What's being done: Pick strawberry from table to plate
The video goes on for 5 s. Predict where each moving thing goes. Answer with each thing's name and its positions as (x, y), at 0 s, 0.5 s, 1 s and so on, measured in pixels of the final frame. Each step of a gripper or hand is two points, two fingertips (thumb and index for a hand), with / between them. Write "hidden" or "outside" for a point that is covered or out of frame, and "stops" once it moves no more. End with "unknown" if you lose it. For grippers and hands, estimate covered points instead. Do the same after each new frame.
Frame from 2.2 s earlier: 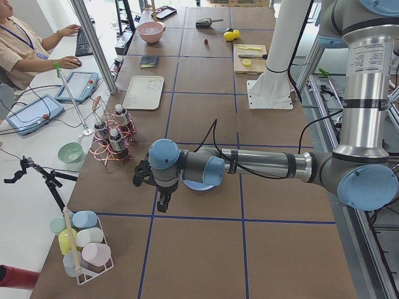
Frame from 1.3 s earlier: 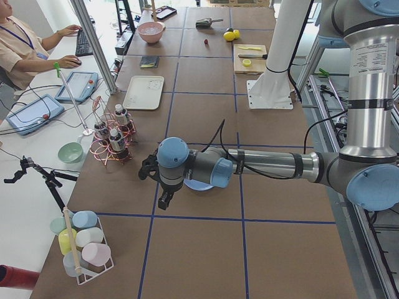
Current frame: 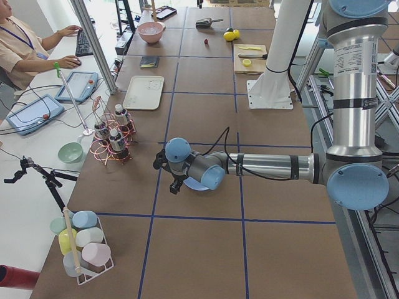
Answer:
blue plate: (200, 173) (200, 173) (200, 173) (200, 173) (200, 168) (200, 150) (200, 124) (201, 96) (202, 84) (202, 88) (202, 89)
hand on the right: (76, 33)/(82, 29) (76, 33)/(82, 29) (76, 34)/(82, 30) (76, 35)/(82, 31) (76, 35)/(83, 32) (77, 35)/(83, 31) (77, 35)/(84, 31) (77, 35)/(84, 31) (77, 35)/(84, 31) (77, 35)/(84, 31) (59, 29)/(63, 24)
robot's left gripper: (178, 191)/(188, 174) (181, 202)/(190, 185) (185, 200)/(194, 184) (186, 197)/(194, 183) (191, 188)/(192, 187) (192, 167)/(192, 165) (186, 121)/(186, 120) (199, 96)/(199, 95) (200, 99)/(200, 98) stops

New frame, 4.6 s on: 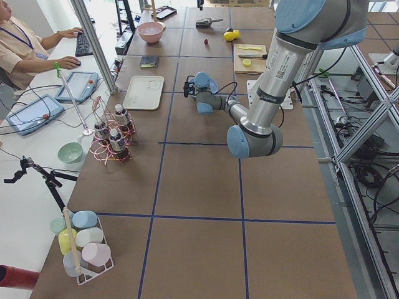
hand on the right: (77, 35)/(84, 31) (55, 27)/(58, 22) (33, 19)/(32, 13) (13, 12)/(9, 6) (13, 12)/(9, 6) (32, 19)/(31, 13) (60, 28)/(63, 24) (77, 34)/(83, 30) stops
robot's left gripper: (201, 101)/(201, 100) (201, 102)/(201, 101) (201, 102)/(201, 101) (198, 100)/(200, 88) (195, 95)/(197, 81) (195, 96)/(197, 82) (195, 97)/(197, 83) (195, 97)/(197, 83) (195, 97)/(196, 83) (195, 97)/(196, 83) (194, 93)/(196, 79)
robot's right gripper: (201, 13)/(199, 11) (201, 13)/(199, 11) (201, 14)/(199, 12) (201, 18)/(199, 15) (204, 29)/(203, 24) (207, 39)/(206, 34) (206, 44)/(205, 39) (206, 46)/(206, 42) (206, 46)/(206, 43) (205, 46)/(205, 44) (204, 48)/(204, 46)

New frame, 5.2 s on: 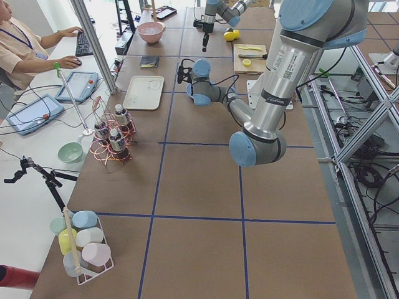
red strawberry: (204, 50) (205, 73) (203, 80) (201, 85) (199, 88) stops
robot's left gripper: (192, 93)/(194, 79) (181, 101)/(184, 86) (172, 122)/(179, 106) (169, 136)/(178, 121) (169, 138)/(178, 123) (169, 139)/(178, 123) (170, 143)/(180, 128) (161, 168)/(174, 154) (144, 187)/(160, 173) (148, 192)/(161, 173) (158, 185)/(165, 164)
robot's right gripper: (204, 54)/(204, 53) (206, 78)/(207, 76) (202, 89)/(204, 87) (200, 91)/(202, 89) (200, 93)/(201, 91) (199, 93)/(202, 90) (197, 89)/(201, 84) (193, 64)/(195, 59) (188, 36)/(189, 31) (193, 17)/(192, 12) (198, 12)/(196, 7)

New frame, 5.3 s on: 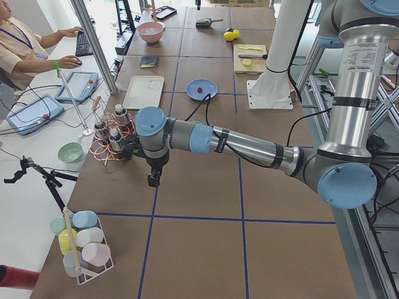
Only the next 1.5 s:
robot's left gripper: (158, 184)/(165, 164) (160, 185)/(168, 165) (154, 176)/(164, 157) (149, 170)/(159, 151)

